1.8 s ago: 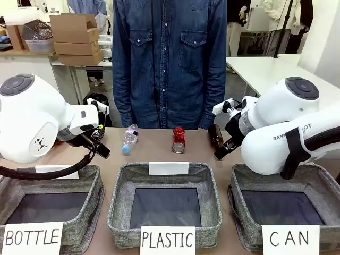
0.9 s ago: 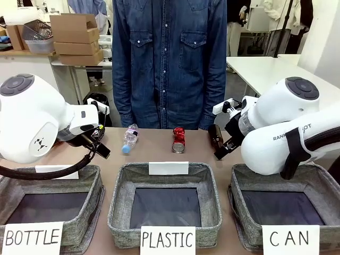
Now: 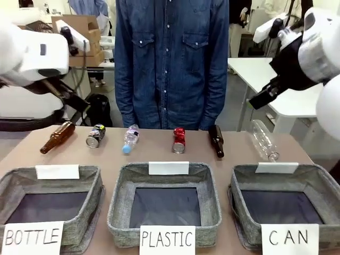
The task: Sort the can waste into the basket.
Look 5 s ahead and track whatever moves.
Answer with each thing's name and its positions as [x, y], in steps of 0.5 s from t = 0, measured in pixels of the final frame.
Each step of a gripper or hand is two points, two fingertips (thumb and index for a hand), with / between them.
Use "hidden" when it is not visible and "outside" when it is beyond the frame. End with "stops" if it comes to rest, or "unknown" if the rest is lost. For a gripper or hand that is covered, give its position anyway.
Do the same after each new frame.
small plastic bottle with blue cap: [130, 139] [130, 139] [130, 139] [130, 139] [130, 139] [130, 139] [142, 85] [162, 21] [158, 100] [151, 194] [153, 200]
hand on the left: outside outside outside outside [146, 108]/[147, 116] [141, 131]/[137, 135] [143, 77]/[146, 93] [149, 28]/[157, 26] [155, 96]/[159, 99] [160, 172]/[159, 185] [153, 152]/[150, 166]
robot's left gripper: [85, 109]/[63, 90] [93, 119]/[76, 103] [51, 83]/[54, 94] [31, 73]/[39, 101] [26, 69]/[34, 97] stops
robot's right gripper: [270, 85]/[247, 103] [267, 89]/[244, 101] [275, 98]/[264, 81] [300, 89]/[298, 58] [293, 92]/[290, 61] [273, 90]/[262, 65] [249, 93]/[231, 75] [295, 99]/[282, 74] [260, 100]/[243, 80] [289, 99]/[277, 75] [262, 101]/[245, 80]

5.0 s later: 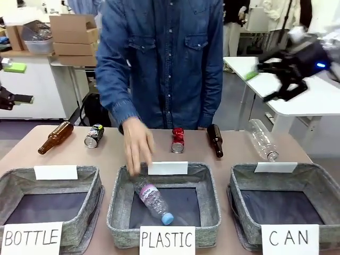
large clear plastic bottle: [263, 140] [263, 140] [263, 140] [263, 140] [263, 140] [263, 140] [264, 120] [264, 70] [227, 25] [179, 11] [179, 23]
crushed red can: [179, 140] [179, 140] [179, 140] [179, 140] [179, 140] [179, 140] [179, 140] [177, 140] [185, 141] [214, 141] [264, 146]
hand on the right: outside outside outside outside outside outside [253, 121]/[274, 124] outside [199, 3]/[177, 16] [188, 11]/[168, 26] [185, 26]/[168, 48]
robot's right gripper: [262, 101]/[245, 80] [213, 111]/[192, 98] [188, 132]/[168, 125] [198, 139]/[177, 136] [190, 143]/[169, 142] [185, 147]/[168, 146] [181, 146]/[170, 145] [180, 145]/[170, 144] [186, 149]/[175, 148] [214, 149]/[204, 148] [265, 153]/[257, 145]

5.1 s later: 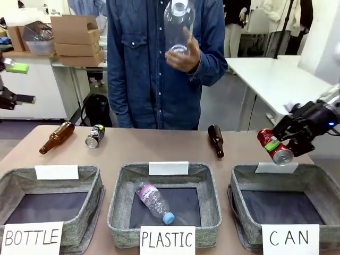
small plastic bottle with blue cap: [154, 201] [154, 201] [147, 199] [138, 197] [140, 200] stops
large clear plastic bottle: [179, 25] [173, 181] [170, 201] [170, 203] stops
crushed red can: [275, 147] [276, 148] [324, 160] [324, 172] [314, 176] [277, 205] [275, 198] [276, 201] [277, 203] stops
dark brown glass bottle: [216, 140] [216, 140] [216, 140] [216, 140] [216, 140] [216, 140] [216, 140] [216, 140] [216, 140] [194, 101] [171, 62]
hand on the right: [185, 29]/[168, 52] [171, 156]/[189, 167] [182, 181]/[195, 190] [182, 134]/[191, 142] [193, 129]/[198, 134] [185, 127]/[190, 133] [184, 127]/[189, 134] [190, 122]/[192, 129] [196, 117]/[196, 123] [184, 88]/[179, 96] [173, 59]/[162, 68]
robot's right gripper: [273, 157]/[265, 149] [276, 161]/[269, 151] outside [329, 185]/[326, 188] [322, 183]/[319, 188] [325, 178]/[320, 186] [296, 169]/[294, 164] [269, 109]/[287, 75] [266, 125]/[278, 95] stops

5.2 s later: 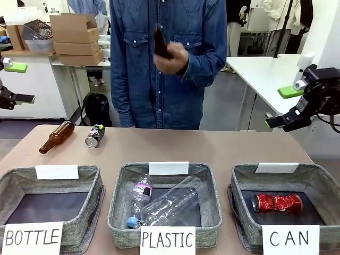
dark brown glass bottle: [162, 46] [169, 14] [163, 15] [140, 16] [77, 118] [48, 196] [48, 206] stops
hand on the left: outside [146, 116]/[145, 124] [156, 15]/[168, 32] [132, 12]/[144, 17] [85, 107]/[69, 123] [58, 184]/[34, 202] [75, 176]/[56, 191] [101, 150]/[91, 159] [123, 128]/[119, 134] [125, 127]/[120, 132] outside
hand on the right: [168, 47]/[155, 57] [172, 21]/[158, 23] [166, 21]/[155, 35] [174, 81]/[163, 89] [190, 127]/[194, 130] [195, 128]/[199, 131] [191, 128]/[195, 131] [187, 128]/[192, 132] [184, 128]/[189, 134] [184, 129]/[189, 135] outside
robot's left gripper: [28, 71]/[35, 98] [89, 90]/[79, 109] [3, 83]/[2, 107] [8, 90]/[7, 113] outside outside outside outside [78, 104]/[57, 115] [100, 127]/[80, 128] [100, 141]/[89, 141]

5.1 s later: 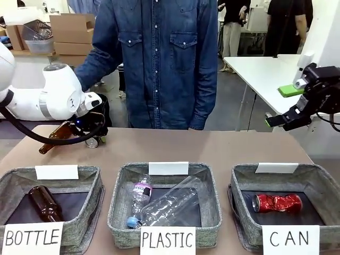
black Pepsi can: [96, 135] [104, 134] [113, 132] [133, 143] [61, 176] [3, 183] hidden hidden hidden hidden hidden
amber glass bottle: [58, 137] hidden hidden [144, 11] [141, 13] [109, 67] [81, 145] [68, 201] stops
hand on the left: outside outside outside [140, 5]/[155, 15] [136, 9]/[152, 18] [113, 62]/[112, 79] [92, 138]/[80, 156] [83, 188]/[71, 200] [93, 152]/[89, 164] [131, 116]/[131, 122] outside
robot's left gripper: [102, 141]/[88, 141] [101, 139]/[93, 138] [110, 138]/[102, 136] [159, 141]/[151, 137] [66, 201]/[75, 193] outside outside outside outside outside [58, 155]/[66, 148]

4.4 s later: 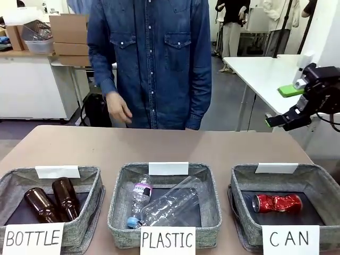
black Pepsi can: hidden hidden hidden [152, 145] [262, 175] [302, 183] [297, 175] [289, 209] [288, 219] stops
robot's left gripper: outside [48, 151]/[56, 144] [58, 155]/[66, 148] [158, 148]/[159, 139] [281, 193]/[281, 181] [308, 187]/[306, 176] [298, 184]/[292, 165] [293, 187]/[288, 164] [259, 168]/[252, 146] [154, 111]/[143, 111] [71, 87]/[79, 111]
robot's right gripper: [269, 123]/[281, 93] [269, 123]/[281, 93] [269, 123]/[281, 93] [317, 135]/[323, 103] outside outside outside outside outside [332, 164]/[330, 140] [244, 131]/[239, 98]

